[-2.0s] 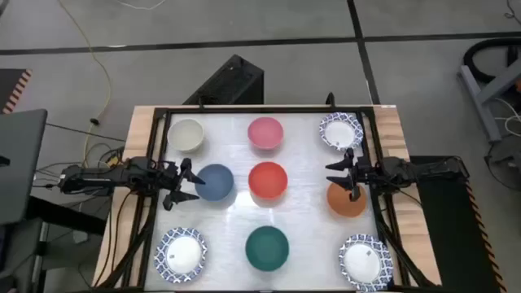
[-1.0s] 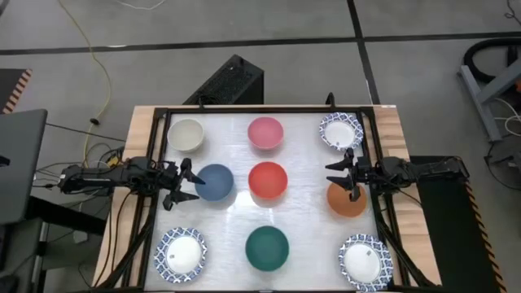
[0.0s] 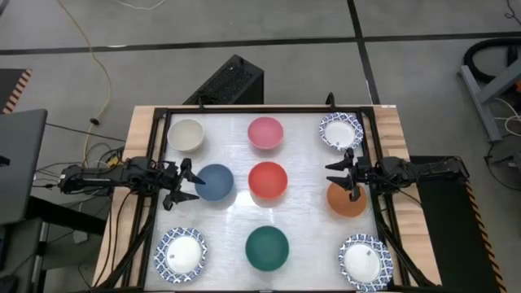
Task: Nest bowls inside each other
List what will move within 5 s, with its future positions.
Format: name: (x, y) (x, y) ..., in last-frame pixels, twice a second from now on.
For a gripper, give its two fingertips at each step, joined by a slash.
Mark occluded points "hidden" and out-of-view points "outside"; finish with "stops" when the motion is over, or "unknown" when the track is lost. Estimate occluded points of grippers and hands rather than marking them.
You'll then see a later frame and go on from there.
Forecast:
robot's left gripper: (205, 184)/(199, 197) (206, 180)/(202, 187) (203, 157)/(203, 161) (189, 142)/(180, 143) (178, 126)/(169, 131) (195, 160)/(191, 166) (178, 209)/(178, 217) (182, 207)/(185, 216) (191, 206)/(192, 215) (195, 200)/(194, 208) (200, 189)/(200, 197)
robot's right gripper: (325, 178)/(324, 167) (325, 178)/(324, 167) (325, 178)/(324, 167) (331, 165)/(329, 157) (384, 141)/(373, 133) (401, 144)/(390, 132) (343, 146)/(341, 139) (332, 147)/(339, 138) (325, 152)/(332, 142) (326, 154)/(332, 145) (334, 150)/(336, 148)

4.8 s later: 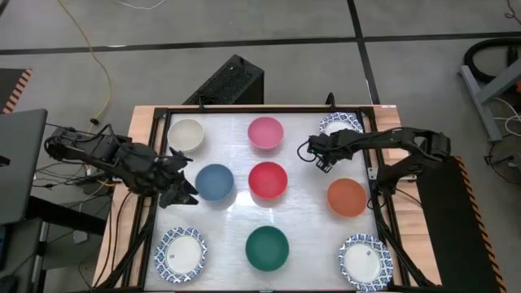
blue-patterned paper plate: (341, 132) (338, 138) (338, 139) (337, 140) (335, 141) (315, 141) (288, 140) (280, 147) (280, 154) (272, 162) (249, 179)
robot's left gripper: (198, 193)/(198, 201) (203, 176)/(206, 183) (206, 160)/(210, 167) (206, 162)/(210, 170) (206, 162)/(210, 170) (214, 162)/(219, 168) (245, 149)/(250, 148) (254, 152)/(261, 150) (263, 150)/(269, 148) (265, 149)/(266, 149) (264, 146)/(264, 146)
robot's right gripper: (332, 152)/(338, 145) (327, 150)/(327, 150) (323, 147)/(326, 144) (320, 158)/(328, 147) (327, 156)/(328, 154) (312, 151)/(312, 150) (293, 164)/(293, 164) (288, 166)/(288, 166) (285, 172)/(285, 172) (285, 173)/(285, 173) (286, 185)/(285, 175)

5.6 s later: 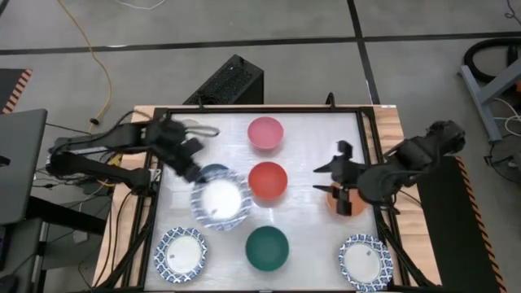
blue-patterned paper plate: (221, 199) (194, 233) (180, 254) (182, 255) (177, 252) (177, 254) stops
robot's left gripper: (206, 183)/(206, 183) (170, 224)/(170, 224) (171, 236)/(171, 236) (172, 234)/(172, 234) (169, 232)/(169, 232) (170, 235)/(170, 235) (169, 233)/(170, 239) (159, 230)/(164, 238) (172, 221)/(175, 227) (185, 212)/(184, 218) (187, 208)/(187, 213)
robot's right gripper: (314, 185)/(315, 170) (311, 176)/(313, 161) (305, 179)/(307, 164) (304, 180)/(306, 165) (303, 180)/(306, 165) (303, 180)/(306, 165) (303, 181)/(306, 167) (307, 180)/(310, 166) (331, 210)/(332, 197) (354, 248)/(351, 235) (353, 248)/(349, 236)

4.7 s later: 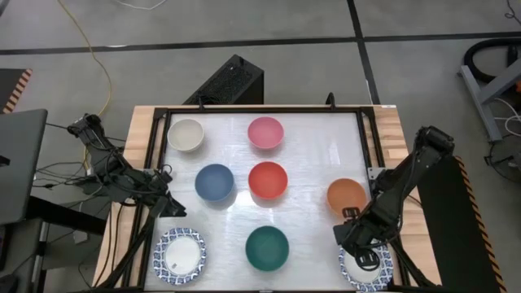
blue-patterned paper plate: (366, 263) (366, 263) (363, 264) (355, 268) (304, 222) (251, 168) (247, 167) (243, 166) (240, 166) stops
robot's left gripper: (186, 210)/(186, 215) (187, 208)/(187, 213) (186, 208)/(187, 213) (188, 203)/(189, 209) (193, 183)/(195, 185) (203, 162)/(205, 167) (214, 166)/(217, 173) (211, 160)/(214, 165) (218, 163)/(222, 169) (218, 164)/(219, 165) (219, 162)/(219, 162)
robot's right gripper: (353, 253)/(349, 241) (353, 249)/(349, 237) (354, 249)/(352, 243) (346, 248)/(346, 248) (307, 197)/(307, 197) (263, 152)/(263, 152) (249, 158)/(249, 157) (257, 149)/(257, 149) (247, 148)/(247, 148) (248, 150)/(248, 150) (246, 156)/(250, 151)

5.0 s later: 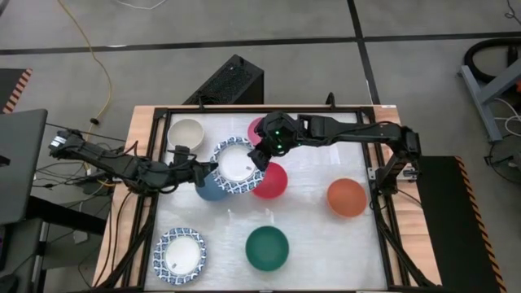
blue-patterned paper plate: (238, 164) (223, 202) (203, 224) (182, 245) (177, 256) stops
robot's left gripper: (219, 162)/(219, 162) (205, 192)/(205, 192) (172, 232)/(172, 232) (170, 232)/(170, 232) (173, 238)/(173, 238) (175, 236)/(175, 236) (177, 236)/(177, 236) (177, 230)/(177, 237) (187, 217)/(188, 225) (184, 146)/(191, 156) (184, 137)/(188, 147)
robot's right gripper: (246, 156)/(250, 151) (269, 146)/(275, 137) (275, 143)/(281, 135) (275, 145)/(280, 136) (275, 145)/(280, 136) (274, 146)/(280, 137) (274, 149)/(280, 140) stops

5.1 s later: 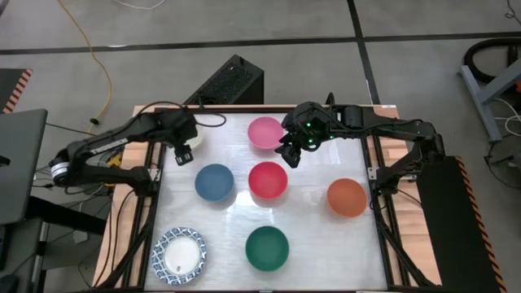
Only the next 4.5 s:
cream bowl: (186, 136) (186, 136) (185, 135) (188, 122) (198, 112) (217, 110) (233, 108) (243, 111) (251, 118) (246, 138)
robot's left gripper: (185, 137)/(190, 147) (193, 139)/(196, 148) (189, 149)/(191, 154) (191, 144)/(191, 144) (208, 127)/(208, 127) (221, 122)/(221, 122) (232, 120)/(232, 120) (238, 121)/(238, 121) (245, 130)/(244, 134) (216, 123)/(224, 134)
robot's right gripper: (274, 151)/(279, 141) (274, 151)/(279, 141) (275, 149)/(281, 139) (277, 135)/(285, 127) (268, 113)/(277, 105) (247, 111)/(256, 99) (247, 107)/(257, 97) (255, 103)/(261, 97) (262, 105)/(262, 105) (260, 113)/(260, 113)

